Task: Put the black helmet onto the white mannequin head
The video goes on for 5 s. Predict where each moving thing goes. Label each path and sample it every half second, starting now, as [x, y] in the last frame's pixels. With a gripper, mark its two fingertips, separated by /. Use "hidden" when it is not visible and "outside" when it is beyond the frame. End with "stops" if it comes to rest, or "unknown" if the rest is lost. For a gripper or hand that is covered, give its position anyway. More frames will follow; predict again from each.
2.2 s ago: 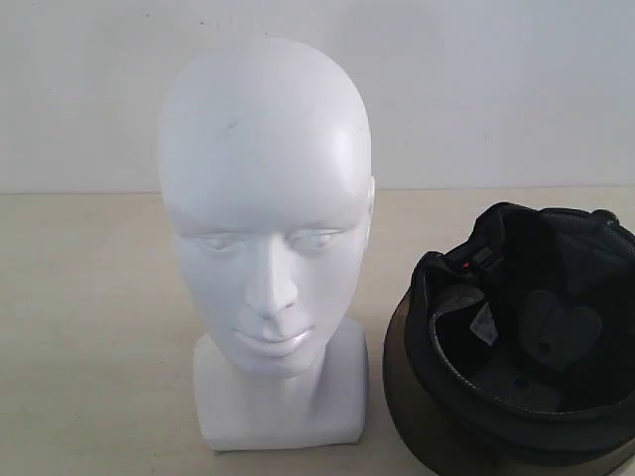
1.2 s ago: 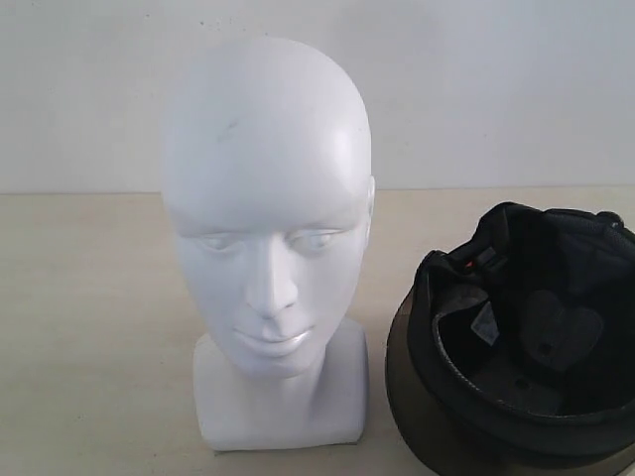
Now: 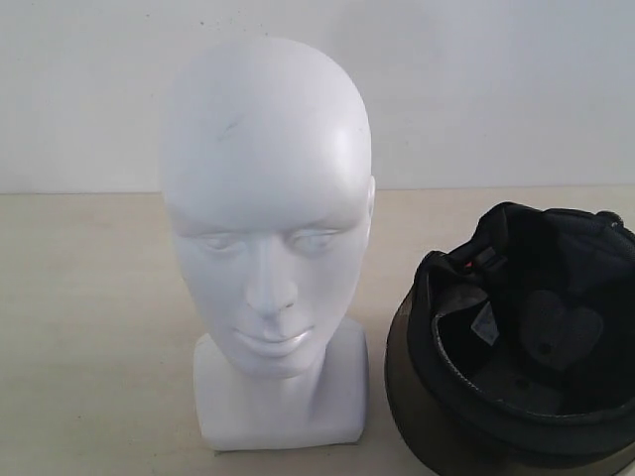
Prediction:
black helmet: [522, 345] [521, 345] [522, 345] [522, 345] [527, 346] [535, 347] [539, 347] stops
black robot gripper: outside outside [530, 244]/[593, 253] [556, 310]/[613, 315] [603, 319]/[633, 320] [628, 314]/[633, 314] [632, 305]/[633, 307] [633, 290]/[633, 295] [617, 263]/[633, 276] [524, 290]/[583, 316] [438, 319]/[511, 350]

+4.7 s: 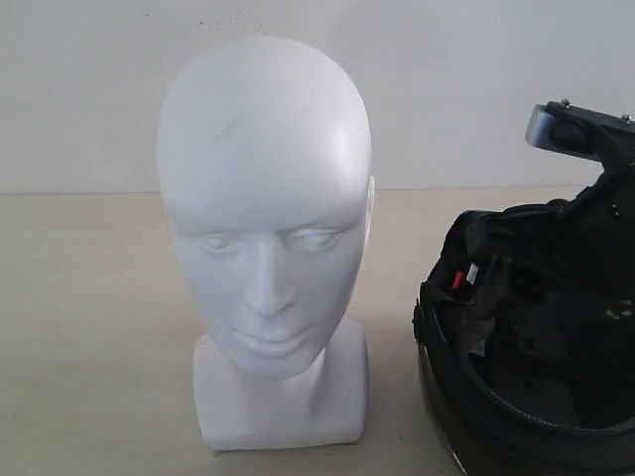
black helmet: [541, 347] [541, 347] [541, 347] [541, 347] [543, 350] [561, 361] [575, 378] [571, 376] [570, 355] [570, 310] [570, 237]
black robot gripper: [475, 315]/[548, 347] [413, 321]/[487, 352] [395, 325]/[464, 353] [392, 338]/[456, 358] [413, 328]/[446, 337] [438, 367]/[461, 369] [456, 395]/[479, 394] [463, 352]/[488, 353] [475, 301]/[501, 303] [491, 238]/[518, 238] [510, 136]/[536, 135]

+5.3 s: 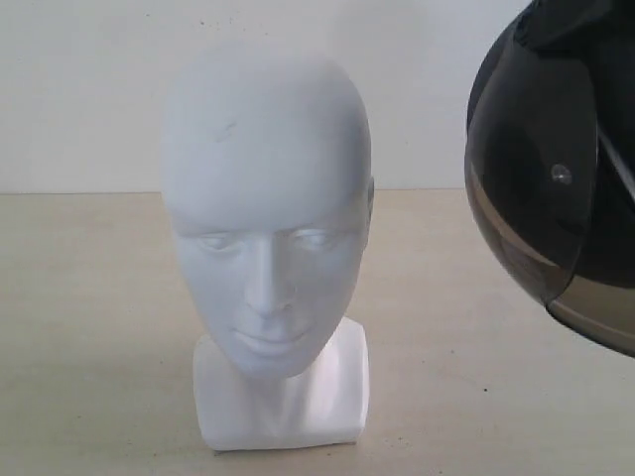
black helmet: [571, 171] [588, 107] [604, 43] [613, 5] hidden hidden hidden hidden hidden hidden hidden

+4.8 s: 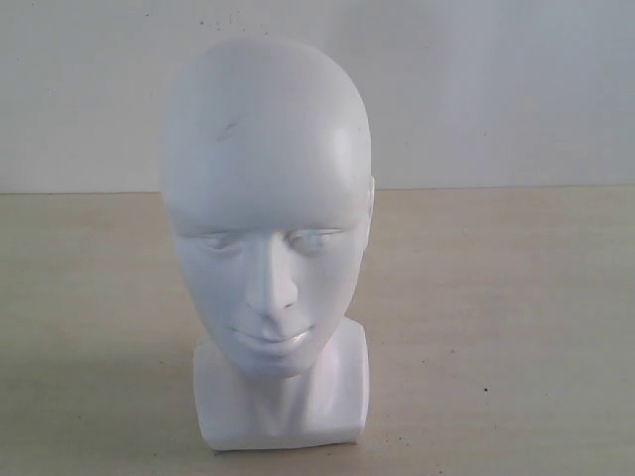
black helmet: hidden hidden [587, 25] [579, 63] [569, 150] [557, 269] [555, 355] [564, 365] [607, 382] [601, 383] [572, 394]
black robot gripper: outside outside outside outside outside [609, 73]/[633, 64] outside outside outside outside [525, 300]/[585, 367]

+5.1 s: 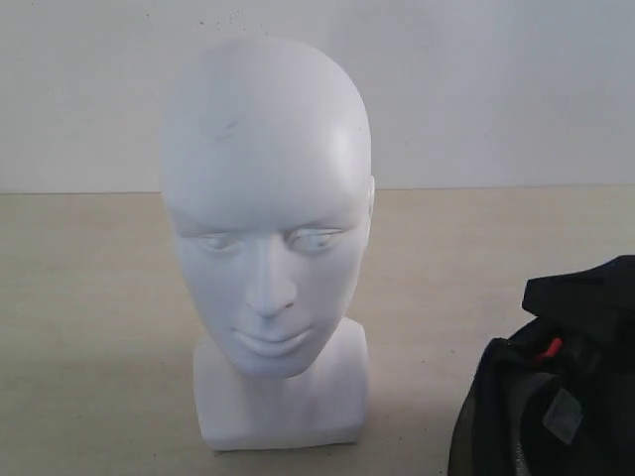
black helmet: [566, 397] [546, 397] [542, 401] [544, 403] [547, 405] [548, 406] [550, 402] [572, 388] [595, 382] [595, 384] [581, 387]
black robot gripper: [525, 300]/[585, 367] [521, 185]/[625, 230] outside outside [599, 141]/[633, 159] [631, 362]/[633, 372] outside outside [609, 334]/[633, 338] [614, 341]/[633, 342] [624, 324]/[633, 324]

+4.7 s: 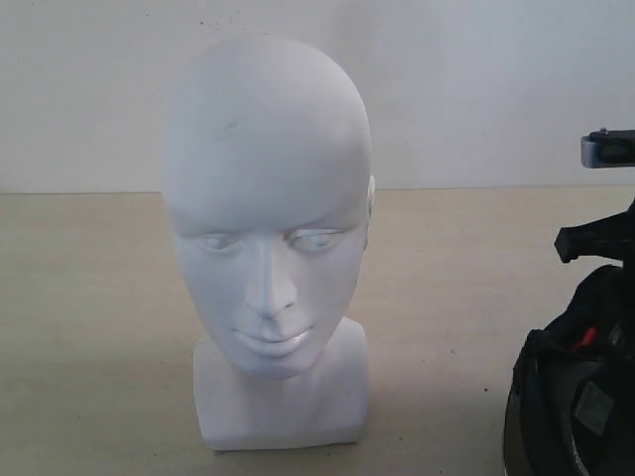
black helmet: [589, 385] [575, 389] [589, 383] [599, 384] [607, 385] [606, 385] [607, 385] [608, 385] [610, 385] [612, 385] [618, 265]
black robot gripper: [623, 327]/[633, 327] [625, 322]/[633, 322] [601, 332]/[633, 335] [602, 296]/[633, 314] [578, 278]/[633, 309] [479, 320]/[625, 357] [515, 402]/[618, 417] [516, 451]/[590, 451] [532, 449]/[588, 447] [549, 447]/[586, 443] outside

